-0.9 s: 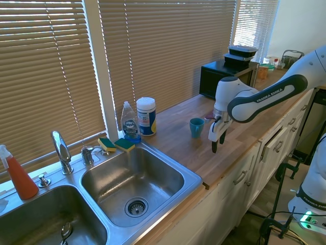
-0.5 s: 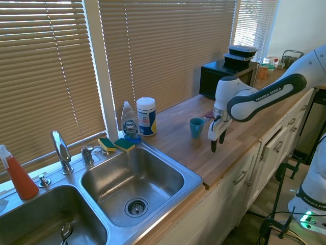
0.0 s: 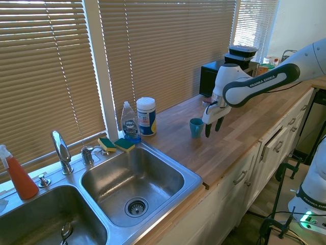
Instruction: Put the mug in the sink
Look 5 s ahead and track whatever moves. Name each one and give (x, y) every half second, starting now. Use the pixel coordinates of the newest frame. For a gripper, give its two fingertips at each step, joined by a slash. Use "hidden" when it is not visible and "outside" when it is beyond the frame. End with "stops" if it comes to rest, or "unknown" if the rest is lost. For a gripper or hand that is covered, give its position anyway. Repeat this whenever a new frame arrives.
teal mug: (197, 128) (197, 128) (197, 128) (197, 128) (197, 128) (196, 127) (193, 128) (183, 131) (168, 137) (143, 151) (130, 165)
gripper: (215, 131)/(206, 136) (211, 121)/(200, 124) (207, 122)/(195, 123) (204, 128)/(193, 130) (203, 129)/(194, 131) (201, 130)/(197, 130) (198, 129)/(198, 130) (191, 128)/(191, 128) (178, 136)/(178, 136) (149, 151)/(149, 151) (132, 172)/(132, 172)

